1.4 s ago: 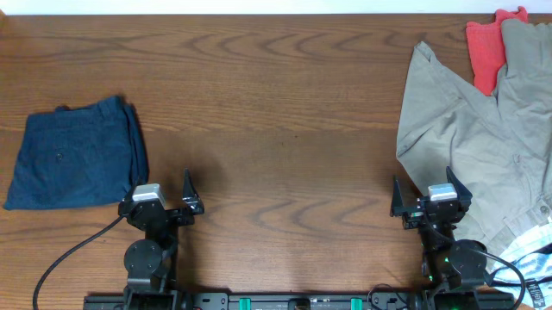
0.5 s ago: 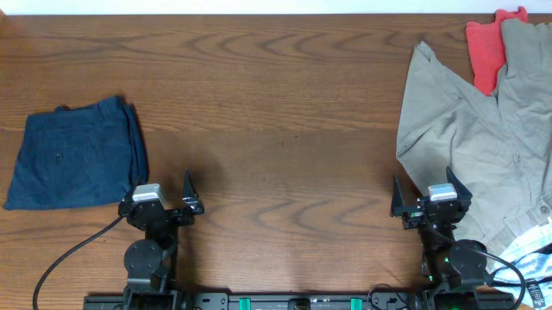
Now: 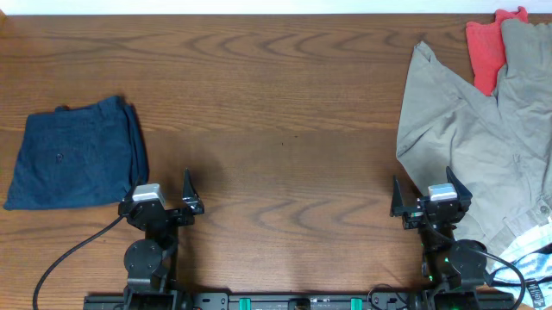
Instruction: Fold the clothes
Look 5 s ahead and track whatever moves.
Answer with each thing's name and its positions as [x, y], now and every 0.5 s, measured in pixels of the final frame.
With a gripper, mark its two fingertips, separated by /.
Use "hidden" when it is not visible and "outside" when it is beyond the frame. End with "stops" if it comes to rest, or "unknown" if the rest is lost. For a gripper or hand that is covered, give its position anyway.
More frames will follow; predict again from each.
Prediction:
khaki shorts: [490, 139] [490, 139] [490, 139] [490, 139] [490, 139] [490, 139] [490, 139] [489, 139] [488, 140] [478, 138] [453, 136]
robot's left gripper: [142, 178]/[186, 172] [142, 178]/[186, 172] [142, 178]/[186, 172] [142, 178]/[186, 172] [142, 178]/[186, 172] [147, 180]/[191, 174] [157, 183]/[200, 177] [171, 189]/[212, 183] stops
robot's right gripper: [395, 176]/[444, 168] [395, 176]/[444, 168] [395, 176]/[444, 168] [395, 176]/[444, 168] [395, 176]/[444, 168] [395, 176]/[443, 170] [405, 177]/[453, 175] [406, 178]/[450, 179] [425, 187]/[432, 187] [441, 145]/[441, 145] [314, 129]/[337, 118]

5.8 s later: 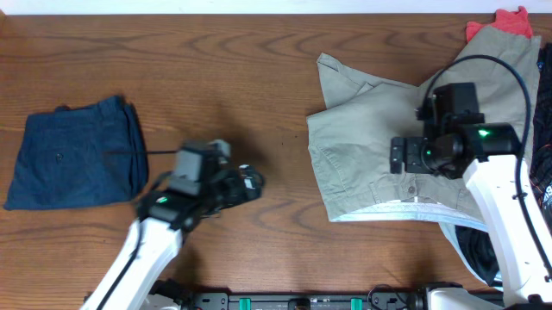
khaki shorts: [431, 138] [431, 138] [431, 138] [341, 139] [318, 139] [318, 139] [311, 146] [283, 177] stops
robot's left gripper: [236, 192]/[270, 180] [314, 206]/[343, 197] [339, 211]/[339, 211] [198, 129]/[208, 120] [191, 182]/[222, 155] [270, 223]/[303, 208] [293, 243]/[294, 243] [188, 239]/[189, 238] stops
robot's right gripper: [394, 160]/[440, 164] [414, 165]/[460, 174] [416, 165]/[463, 174] [423, 165]/[470, 177] [407, 151]/[450, 161] [404, 151]/[445, 160] [404, 151]/[446, 160] [373, 138]/[411, 138] [312, 105]/[340, 100] [302, 96]/[321, 95] [288, 108]/[300, 107]

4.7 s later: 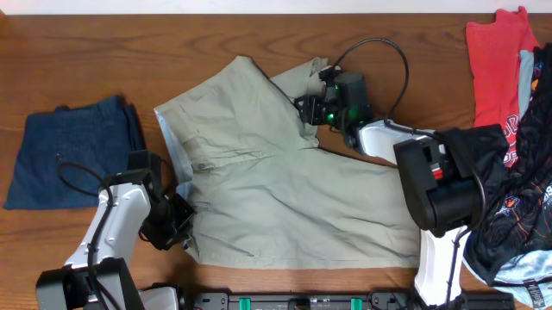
khaki shorts: [279, 177] [279, 177] [280, 173] [280, 173] [280, 173] [280, 173] [280, 173] [280, 173] [282, 169] [286, 161] [287, 155]
robot's left gripper: [189, 235]/[189, 235] [189, 235]/[189, 234] [189, 234]/[190, 234] [189, 234]/[190, 233] [189, 234]/[190, 233] [189, 233]/[190, 232] [189, 232]/[190, 232] [189, 232]/[190, 231] [189, 232]/[190, 232] [189, 231]/[190, 231] [188, 216]/[188, 216]
robot's right gripper: [294, 102]/[313, 101] [293, 107]/[293, 107] [316, 20]/[343, 22] [321, 88]/[351, 91] [292, 109]/[317, 100] [294, 94]/[322, 85] [306, 96]/[332, 89] [301, 101]/[312, 96] [308, 15]/[310, 15] [330, 57]/[368, 57] [361, 114]/[382, 115]

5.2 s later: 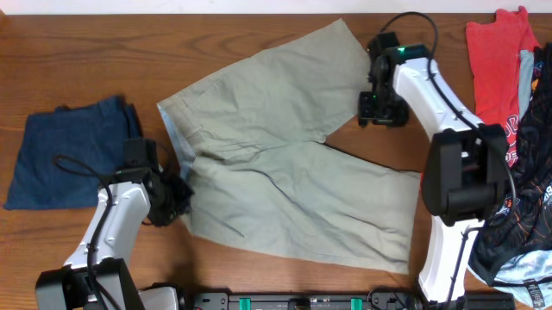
khaki shorts: [287, 153] [282, 149] [281, 149] [281, 145] stops
robot's left gripper: [185, 201]/[185, 201] [163, 178]/[178, 164] [166, 230]/[185, 213] [167, 232]/[187, 215] [169, 231]/[193, 210] [173, 244]/[198, 223] [186, 236]/[192, 230] [188, 237]/[192, 234] [184, 244]/[198, 230] [187, 233]/[195, 226] [193, 250]/[194, 250]
robot's right gripper: [367, 125]/[390, 127] [377, 126]/[404, 133] [364, 187]/[391, 191] [369, 183]/[369, 183] [366, 124]/[399, 129] [388, 177]/[424, 202] [382, 203]/[413, 233] [381, 209]/[405, 235] [392, 214]/[395, 218] [395, 215]/[395, 215] [403, 219]/[403, 219]

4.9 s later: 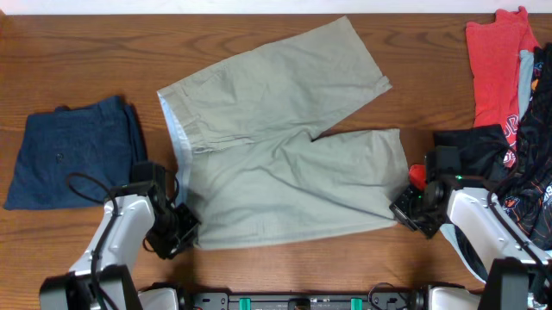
khaki shorts: [281, 143] [281, 146] [290, 123] [294, 126] [283, 118] [280, 119] [276, 123] [269, 132] [261, 140] [253, 145] [263, 145]
robot's left gripper: [193, 245]/[194, 245] [203, 257]/[204, 256] [190, 203]/[191, 202] [178, 169]/[178, 168] [163, 163]/[178, 141] [161, 179]/[185, 150] [193, 172]/[202, 161] [199, 187]/[200, 186] [191, 149]/[192, 149] [193, 138]/[194, 137] [198, 139]/[199, 139]
robot's right gripper: [400, 219]/[400, 219] [439, 195]/[439, 195] [452, 116]/[452, 116] [391, 62]/[391, 62] [346, 48]/[382, 49] [353, 91]/[388, 94] [369, 78]/[391, 78] [346, 95]/[346, 95] [261, 179]/[261, 179] [250, 189]/[254, 186] [346, 126]/[351, 125]

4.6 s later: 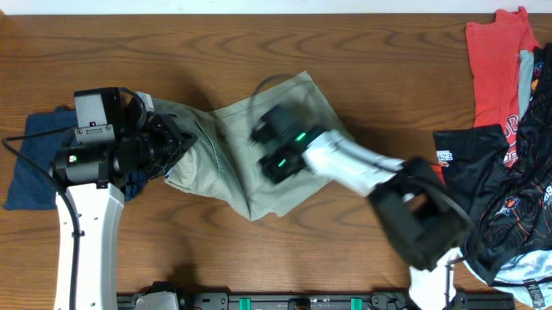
khaki shorts: [252, 146] [266, 144] [275, 144] [278, 145] [281, 147] [263, 140] [215, 120] [89, 138] [80, 146] stops
robot's left gripper: [194, 138]/[194, 138] [206, 137]/[207, 137] [267, 116]/[268, 115] [276, 135]/[292, 126] [211, 144]/[238, 128] [238, 151]/[250, 145] [199, 122]/[200, 122] [54, 161]/[71, 123] [120, 136]/[149, 106] [184, 176]/[227, 169] [163, 190]/[209, 181]
robot's right gripper: [269, 169]/[276, 165] [352, 129]/[356, 128] [340, 150]/[341, 150] [364, 158]/[380, 156] [387, 152]/[405, 153] [386, 156]/[405, 157] [386, 157]/[405, 158] [386, 155]/[404, 157] [378, 155]/[399, 157] [409, 157]/[433, 166] [418, 151]/[461, 159]

